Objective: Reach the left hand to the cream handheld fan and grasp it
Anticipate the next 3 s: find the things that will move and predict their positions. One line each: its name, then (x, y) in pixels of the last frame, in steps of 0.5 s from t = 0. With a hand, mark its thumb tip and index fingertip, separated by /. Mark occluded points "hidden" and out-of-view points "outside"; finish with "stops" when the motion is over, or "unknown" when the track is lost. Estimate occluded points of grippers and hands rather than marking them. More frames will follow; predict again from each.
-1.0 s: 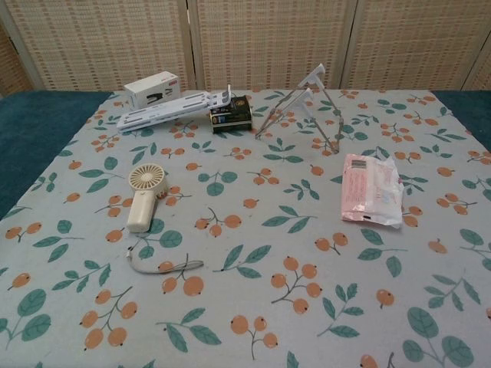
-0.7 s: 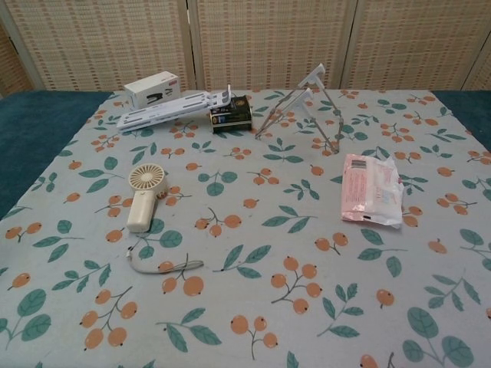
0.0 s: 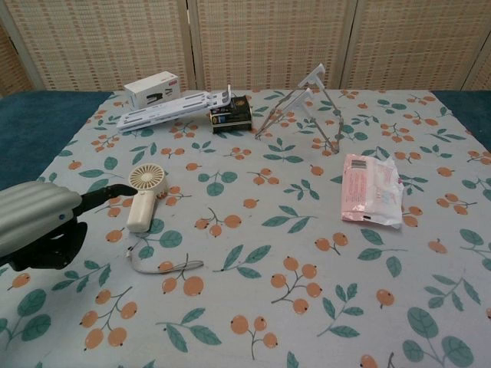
left robot hand: (83, 225)/(137, 192) (120, 215)/(162, 187) (104, 219)/(145, 193) (100, 218)/(142, 192) (100, 220)/(143, 193) (101, 219)/(144, 193) (103, 214)/(145, 184)

